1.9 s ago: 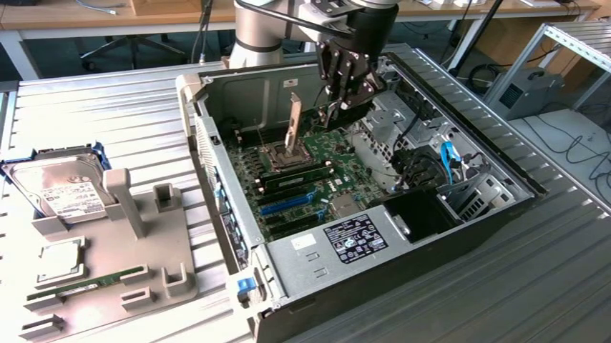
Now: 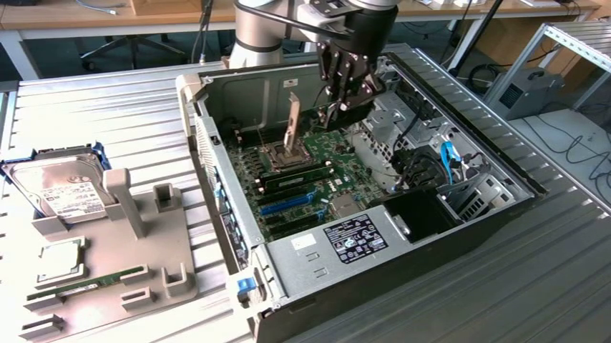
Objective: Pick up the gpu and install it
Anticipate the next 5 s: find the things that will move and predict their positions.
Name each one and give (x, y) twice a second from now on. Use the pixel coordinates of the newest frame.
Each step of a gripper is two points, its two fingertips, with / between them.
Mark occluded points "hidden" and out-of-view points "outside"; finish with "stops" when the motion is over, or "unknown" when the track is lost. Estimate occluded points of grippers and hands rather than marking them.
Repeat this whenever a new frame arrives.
graphics card with black fan and metal bracket: (332, 119) (333, 119) (333, 119) (334, 120) (334, 121) (336, 123) (337, 125) (338, 126) (339, 128) stops
gripper: (333, 110)/(338, 116) (333, 110)/(338, 117) (333, 110)/(338, 117) (333, 110)/(338, 117) (334, 112)/(339, 119) (336, 114)/(341, 121) (337, 115)/(342, 122) (338, 117)/(343, 124) stops

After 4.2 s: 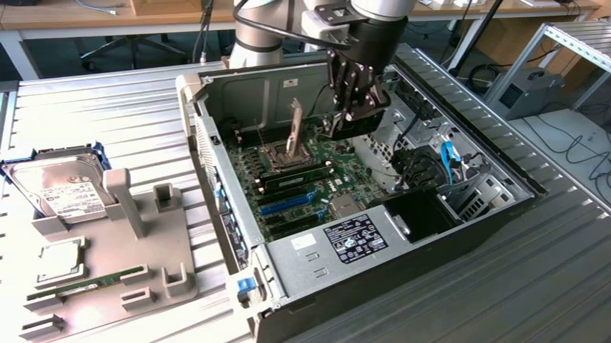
graphics card with black fan and metal bracket: (340, 129) (340, 130) (341, 131) (342, 132) (343, 133) (343, 135) (344, 136) (345, 137) stops
gripper: (340, 119)/(345, 126) (340, 120)/(345, 127) (341, 121)/(346, 129) (342, 123)/(347, 130) (343, 124)/(348, 131) (344, 125)/(349, 132) (344, 126)/(349, 133) (345, 127)/(350, 134) stops

